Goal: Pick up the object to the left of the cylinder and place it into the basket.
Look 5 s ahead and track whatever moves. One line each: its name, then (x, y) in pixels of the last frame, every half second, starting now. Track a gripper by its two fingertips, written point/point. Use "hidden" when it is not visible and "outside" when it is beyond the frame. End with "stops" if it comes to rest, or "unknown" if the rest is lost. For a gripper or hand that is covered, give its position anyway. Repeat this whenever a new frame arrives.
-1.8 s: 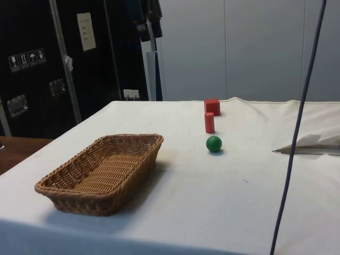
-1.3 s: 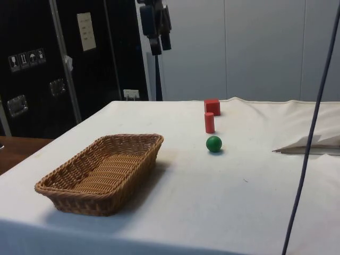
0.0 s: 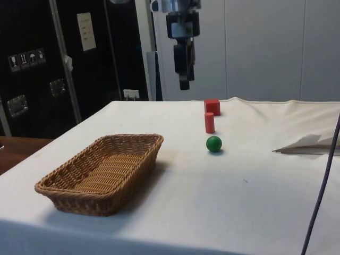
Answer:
black robot gripper: (185, 89)/(191, 80) (192, 101)/(196, 90) (199, 114)/(201, 100) (207, 126)/(206, 110) (211, 135)/(210, 119) (215, 146)/(213, 128) (218, 146)/(215, 131) (219, 146)/(216, 130) (218, 147)/(215, 132) stops

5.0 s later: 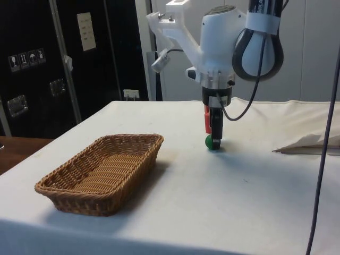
green ball: (213, 142) (213, 142) (212, 141) (211, 140) (206, 132) (201, 124) (186, 118) (169, 116) (151, 116) (131, 119) (120, 127)
black robot gripper: (216, 148)/(214, 132) (215, 151)/(213, 136) (214, 151)/(213, 140) (214, 149)/(213, 143) (208, 141)/(208, 135) (202, 134)/(202, 127) (187, 129)/(189, 122) (170, 126)/(172, 119) (151, 127)/(155, 120) (131, 132)/(136, 123) (119, 140)/(125, 131)

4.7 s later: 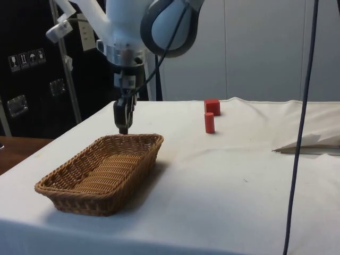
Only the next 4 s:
green ball: (124, 121) (119, 134) (118, 154) (117, 160) (111, 159) (104, 159) (100, 159) stops
black robot gripper: (123, 133)/(129, 125) (118, 147)/(124, 138) (117, 166)/(124, 155) (114, 165)/(124, 152) (109, 153)/(121, 138) (104, 141)/(117, 123) (99, 124)/(114, 107) (93, 102)/(110, 88) (90, 89)/(108, 76)

